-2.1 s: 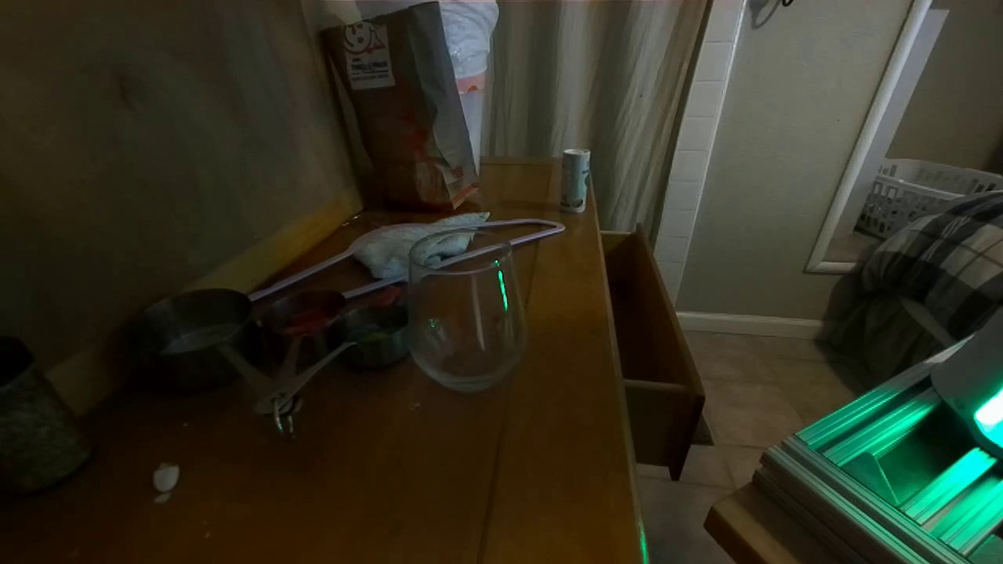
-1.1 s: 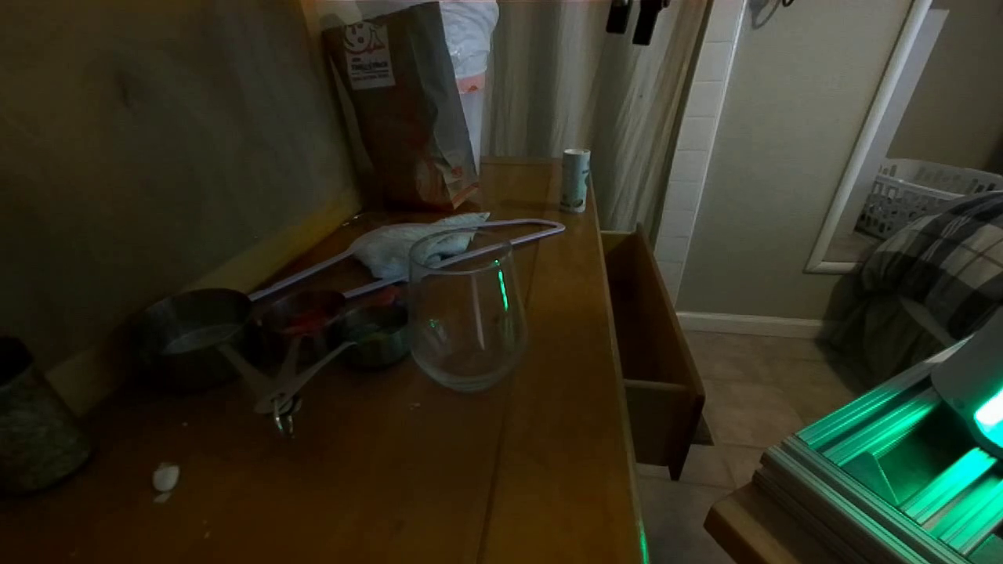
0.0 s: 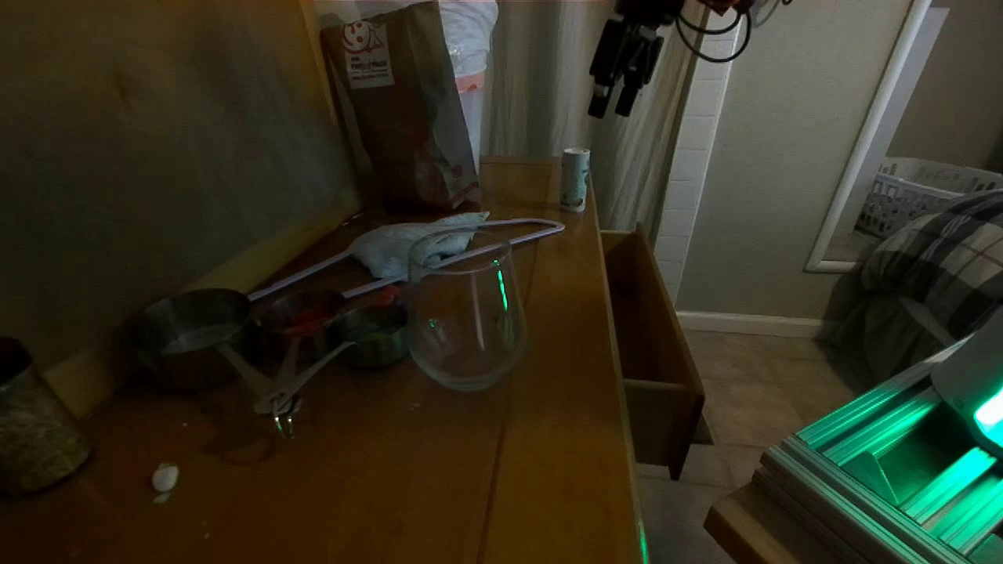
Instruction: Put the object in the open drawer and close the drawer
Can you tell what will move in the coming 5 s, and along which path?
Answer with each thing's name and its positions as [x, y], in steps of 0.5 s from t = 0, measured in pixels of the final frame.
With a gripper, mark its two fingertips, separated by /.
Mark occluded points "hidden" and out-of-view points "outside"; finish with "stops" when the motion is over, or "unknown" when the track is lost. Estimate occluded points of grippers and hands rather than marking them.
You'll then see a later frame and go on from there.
slim patterned can: [575, 180] [575, 180] [575, 180] [575, 180] [571, 180] [575, 181] [580, 183] [583, 180] [600, 139] [644, 111] [654, 140]
gripper: [621, 114]/[597, 116] [602, 144]/[579, 149] [588, 148]/[572, 151] [584, 149]/[573, 151] [579, 149]/[575, 150] [586, 149]/[571, 150] [594, 158]/[572, 161] [587, 169]/[576, 171] [602, 129]/[591, 130] [650, 93]/[639, 91] [661, 136]/[651, 129]

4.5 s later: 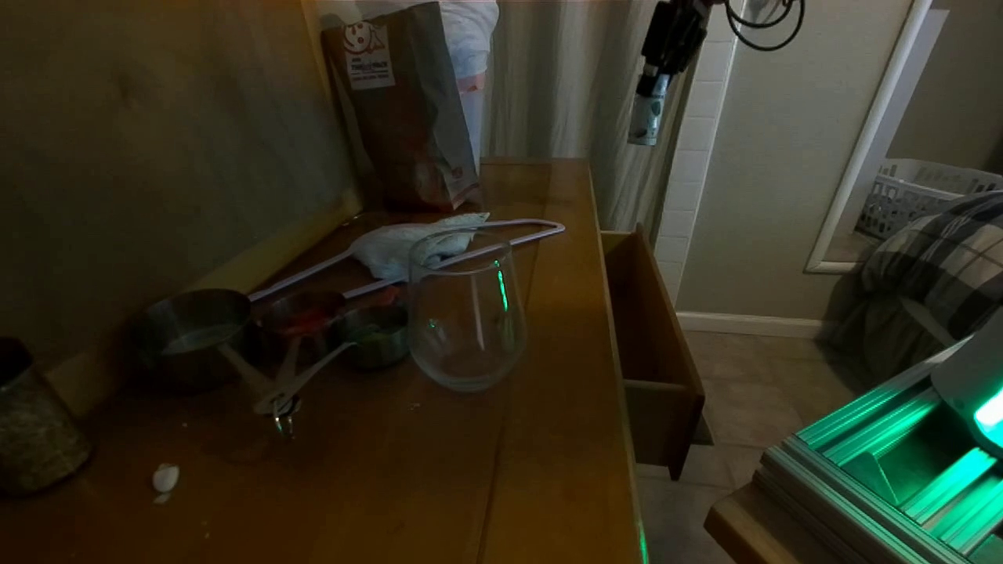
slim patterned can: [647, 110] [655, 142] [652, 176] [649, 210] [644, 241] [630, 262] [622, 288] [614, 304] [613, 310] stops
gripper: [653, 97]/[642, 94] [660, 136]/[651, 129] [668, 157]/[659, 151] [664, 202]/[663, 201] [648, 228]/[650, 233] [630, 248]/[633, 255] [622, 275]/[625, 282] [616, 291]/[620, 298] [614, 299]/[617, 307] [613, 292]/[619, 306] [616, 264]/[623, 282]

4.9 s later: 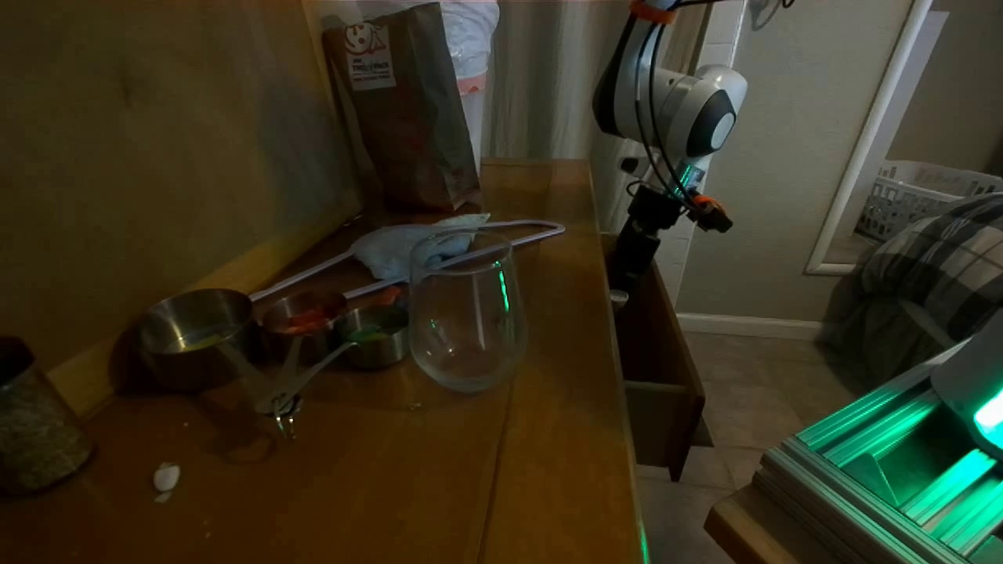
wooden drawer: [646, 348] [646, 348] [646, 348] [646, 348] [646, 348] [646, 348] [636, 344] [599, 329] hidden hidden hidden
gripper: [614, 271]/[621, 288] [662, 226]/[665, 246] [705, 223]/[698, 231] [693, 231]/[690, 229] [678, 246]/[678, 246] [666, 267]/[665, 267] [654, 272]/[654, 271] [614, 271]/[614, 271] [579, 279]/[579, 278] [573, 281]/[573, 280] [606, 268]/[600, 254]

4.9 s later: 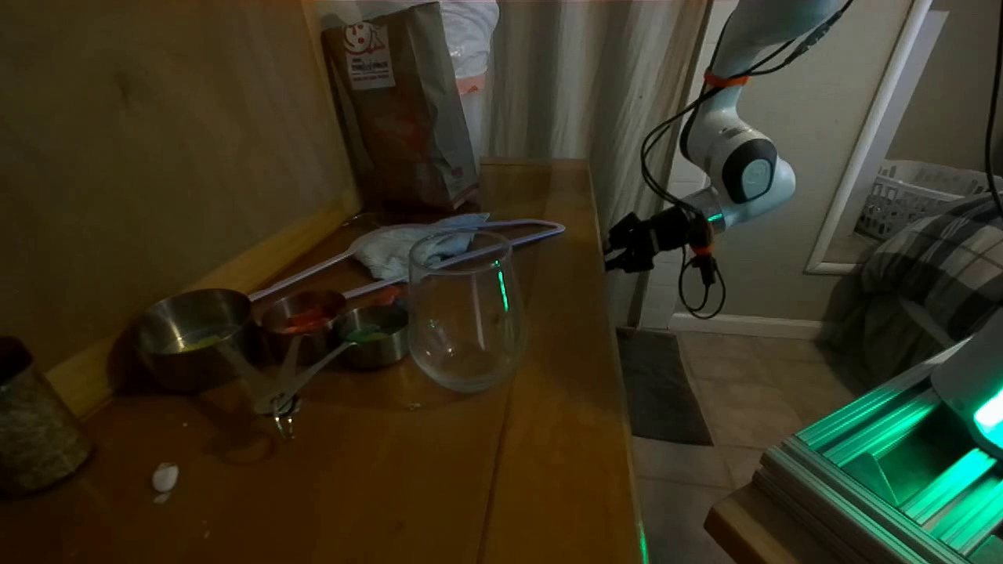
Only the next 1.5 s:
gripper: [599, 271]/[593, 258] [654, 245]/[645, 221] [672, 184]/[672, 165] [676, 110]/[692, 100]

